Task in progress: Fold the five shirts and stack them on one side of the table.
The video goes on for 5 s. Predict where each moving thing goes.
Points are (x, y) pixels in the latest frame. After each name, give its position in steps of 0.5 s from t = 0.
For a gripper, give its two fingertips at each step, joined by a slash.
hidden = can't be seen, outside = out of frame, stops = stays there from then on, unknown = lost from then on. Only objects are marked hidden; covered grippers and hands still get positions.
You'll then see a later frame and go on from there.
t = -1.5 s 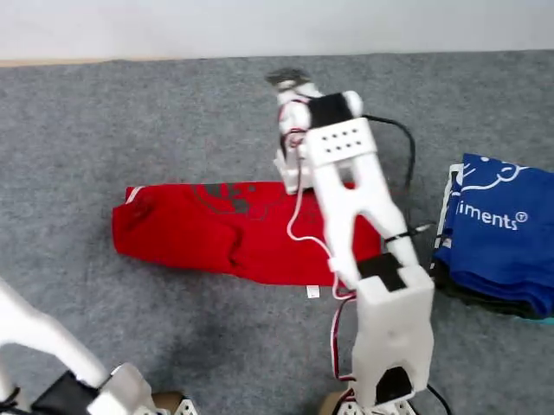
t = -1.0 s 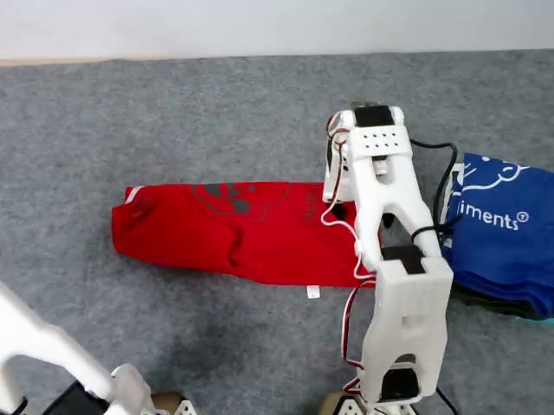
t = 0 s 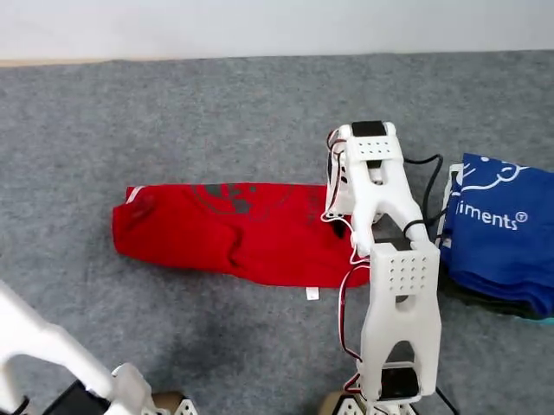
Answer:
red shirt: (248, 232) (225, 229) (202, 227) (189, 224) (178, 221) (180, 221) (181, 222) (181, 224) (180, 227) stops
left gripper: outside outside (7, 249)/(3, 258) (8, 249)/(4, 258) (9, 249)/(5, 258) (15, 242)/(11, 250) (17, 239)/(14, 247) (17, 239)/(14, 247) (17, 239)/(14, 247) (73, 233)/(57, 235) (129, 252)/(98, 250)
right gripper: (348, 233)/(360, 233) (287, 217)/(298, 215) (227, 200)/(235, 196) (191, 196)/(198, 191) (161, 195)/(168, 189) (145, 205)/(157, 192) (185, 197)/(200, 185) (216, 229)/(231, 220) (191, 251)/(204, 241) (237, 207)/(251, 199) (329, 209)/(344, 205)

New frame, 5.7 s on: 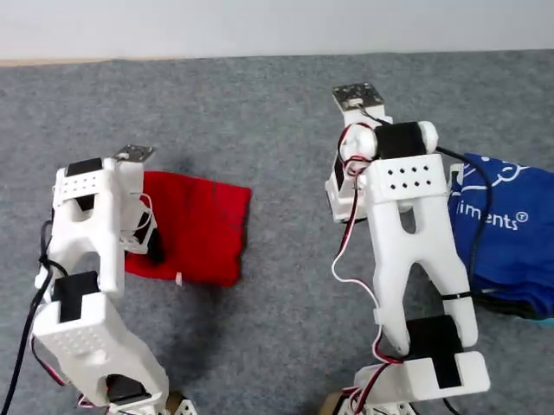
red shirt: (180, 228) (177, 226) (173, 227) (169, 229) stops
left gripper: (158, 261)/(130, 256) (139, 244)/(124, 241) (127, 243)/(117, 241) (126, 258)/(111, 254) outside outside outside outside outside outside (17, 240)/(3, 246)
right gripper: (355, 216)/(370, 214) (357, 216)/(373, 214) (358, 216)/(374, 214) (334, 225)/(349, 221) (274, 247)/(287, 239) (213, 269)/(225, 258) (211, 277)/(223, 265) (218, 206)/(232, 197) (235, 201)/(248, 192) (225, 221)/(268, 213) (210, 230)/(251, 223)

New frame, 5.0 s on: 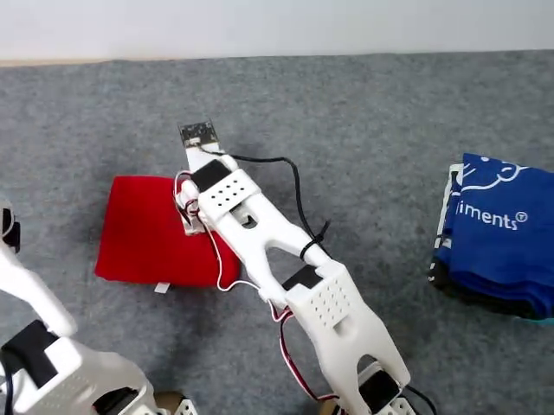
red shirt: (171, 233) (174, 233) (206, 234) (257, 216) (273, 202) (268, 201) (268, 201) (268, 201) (270, 201) (277, 204) (304, 185)
right gripper: (210, 230)/(251, 223) (216, 235)/(236, 230) (245, 227)/(255, 222) (296, 196)/(303, 189) (305, 171)/(320, 157) (293, 169)/(326, 157) (284, 186)/(327, 185) (264, 200)/(300, 197) (268, 203)/(289, 204) (277, 204)/(289, 204) (298, 181)/(308, 181)

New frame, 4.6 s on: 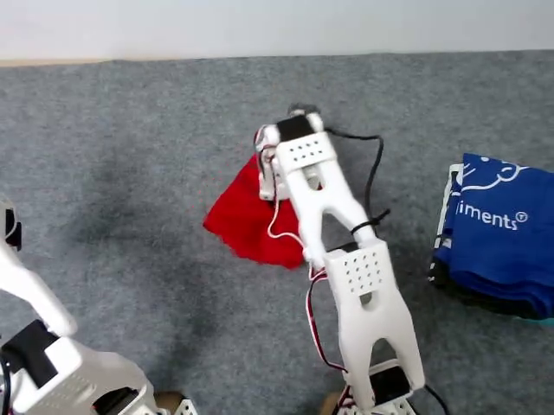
red shirt: (279, 204) (310, 180) (424, 183) (464, 194) (495, 204) (495, 207) (504, 210) (506, 211) (511, 213) (518, 215) (516, 216)
right gripper: (279, 204)/(289, 204) (303, 175)/(313, 175) (424, 183)/(435, 183) (465, 197)/(475, 198) (500, 208)/(510, 210) (509, 211)/(519, 213) (525, 207)/(541, 213) (522, 214)/(547, 227) outside outside outside

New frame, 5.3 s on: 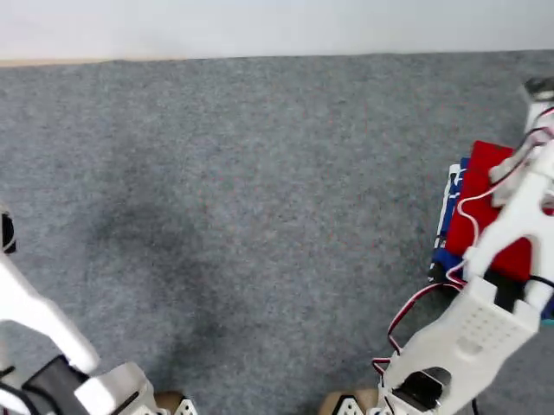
left gripper: (12, 233)/(3, 240) (36, 252)/(24, 258) (111, 240)/(99, 249) (130, 248)/(118, 255) (148, 256)/(138, 261) (157, 266)/(147, 269) (160, 278)/(150, 280) (161, 285)/(152, 287) stops
right gripper: (504, 201)/(532, 211) (483, 206)/(511, 213) (455, 214)/(478, 220) (421, 240)/(439, 244) (386, 266)/(400, 269) (368, 284)/(379, 285) (360, 297)/(370, 297) (355, 304)/(365, 304) stops

